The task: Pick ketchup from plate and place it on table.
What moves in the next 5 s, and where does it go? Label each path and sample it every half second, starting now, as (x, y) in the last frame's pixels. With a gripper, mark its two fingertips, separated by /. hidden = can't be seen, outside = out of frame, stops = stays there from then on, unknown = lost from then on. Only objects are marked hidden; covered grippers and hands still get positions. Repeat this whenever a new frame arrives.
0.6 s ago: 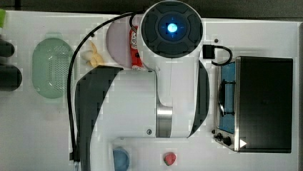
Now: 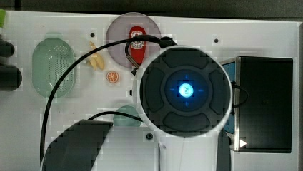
robot gripper: (144, 98)/(187, 98) (139, 81)/(175, 80) (134, 64)/(164, 61) (130, 50)/(154, 46) (128, 47)/(149, 40) (128, 47)/(148, 40) (129, 47)/(146, 41) (132, 46)/(142, 42) (132, 41)/(143, 38) (140, 35)/(152, 32) (160, 46)/(175, 48)

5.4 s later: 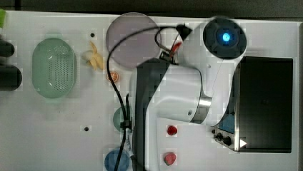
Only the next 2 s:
red ketchup bottle: (177, 64) (165, 89) (154, 98) hidden hidden
robot gripper: (170, 60)/(184, 64) (160, 86)/(173, 88) (149, 97)/(162, 96) (148, 95)/(167, 94) (150, 92)/(172, 92)

